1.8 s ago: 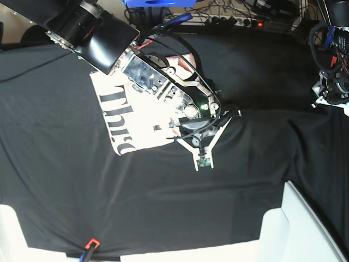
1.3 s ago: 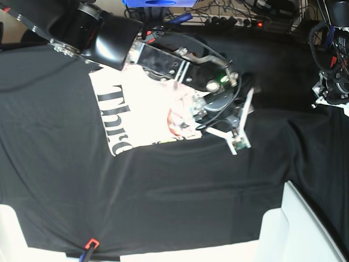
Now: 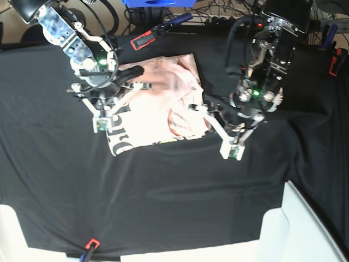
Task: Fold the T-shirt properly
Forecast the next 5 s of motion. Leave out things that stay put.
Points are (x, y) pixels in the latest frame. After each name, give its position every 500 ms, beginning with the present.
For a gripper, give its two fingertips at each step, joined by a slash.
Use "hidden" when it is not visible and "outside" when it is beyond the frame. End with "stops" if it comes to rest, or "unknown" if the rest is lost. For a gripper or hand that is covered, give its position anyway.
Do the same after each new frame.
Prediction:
robot's left gripper: (211, 124)/(211, 124) (191, 104)/(191, 103) (207, 109)/(207, 109) (236, 103)/(221, 108) (236, 95)/(231, 100) (231, 88)/(225, 95) (223, 91)/(215, 106) (219, 94)/(204, 104) (210, 97)/(194, 105) (201, 94)/(184, 100) (184, 95)/(167, 102)
robot's right gripper: (116, 105)/(116, 105) (101, 97)/(101, 97) (94, 88)/(94, 88) (79, 94)/(79, 94) (80, 89)/(80, 89) stops

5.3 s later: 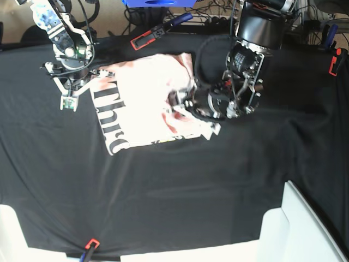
pale pink T-shirt with black lettering: (148, 102) (171, 103) (186, 126) (185, 145) (173, 155) (162, 153) (157, 146) (161, 148) (161, 155) (162, 158) (162, 160)
robot's left gripper: (177, 94)/(168, 97) (202, 100)/(198, 101) (213, 144)/(209, 143) (209, 171)/(206, 169) (176, 185)/(173, 182) (161, 181)/(158, 178) (154, 167)/(151, 164) (164, 172)/(161, 169) (166, 181)/(162, 176) (167, 208)/(154, 196) (164, 191)/(164, 191)
robot's right gripper: (80, 87)/(80, 86) (77, 87)/(77, 87) (76, 89)/(76, 89) (74, 88)/(73, 88) (69, 90)/(69, 90) (66, 93)/(66, 93) (66, 95)/(65, 95) (66, 94)/(66, 94) (66, 94)/(66, 94) (65, 93)/(65, 93) (69, 96)/(68, 96)

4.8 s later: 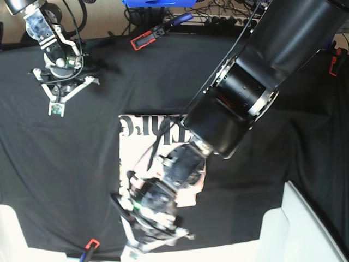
robot's left gripper: (162, 225)/(144, 217) (194, 149)/(194, 149) (198, 138)/(197, 138) (200, 119)/(200, 119) (203, 122)/(203, 122) (207, 153)/(207, 153) (207, 150)/(207, 150) (220, 184)/(220, 184) (253, 138)/(253, 138) (244, 66)/(244, 66) (241, 21)/(241, 21)
robot's right gripper: (65, 90)/(64, 90) (90, 98)/(89, 98) (125, 118)/(125, 118) (149, 127)/(148, 127) (139, 115)/(139, 115) (144, 134)/(144, 134) (136, 121)/(135, 121) (133, 131)/(132, 131) (77, 102)/(76, 102) (65, 56)/(65, 56) outside

